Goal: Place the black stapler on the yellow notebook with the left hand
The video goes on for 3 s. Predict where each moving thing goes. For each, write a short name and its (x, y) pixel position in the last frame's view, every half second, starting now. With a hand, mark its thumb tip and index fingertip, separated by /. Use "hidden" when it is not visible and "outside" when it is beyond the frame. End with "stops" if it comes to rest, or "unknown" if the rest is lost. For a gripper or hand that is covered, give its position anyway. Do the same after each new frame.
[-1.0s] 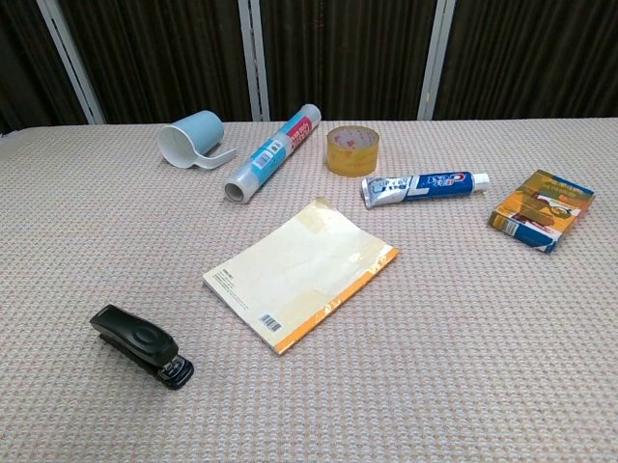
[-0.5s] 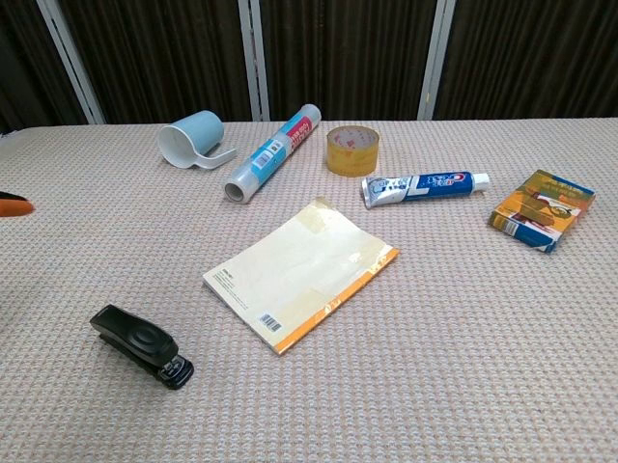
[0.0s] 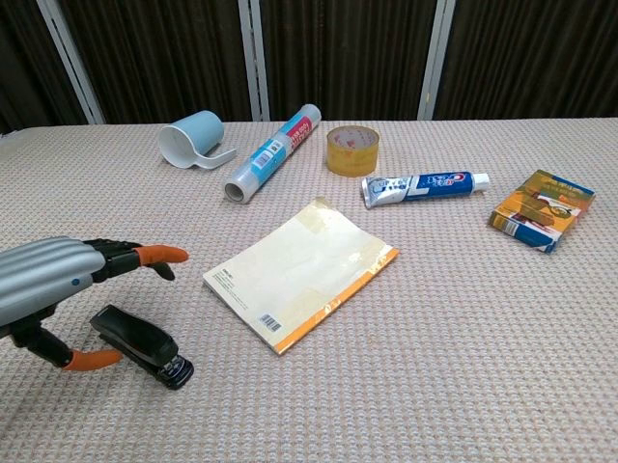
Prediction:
black stapler: (142, 346) (140, 349) (140, 312) (215, 269) (279, 261) (274, 263) (274, 265)
left robot hand with orange fingertips: (122, 355)/(188, 257) (151, 362)/(190, 328) (169, 315)/(188, 293) (245, 270)/(258, 244) (306, 263)/(319, 233) (294, 263)/(318, 206) (291, 264)/(328, 164)

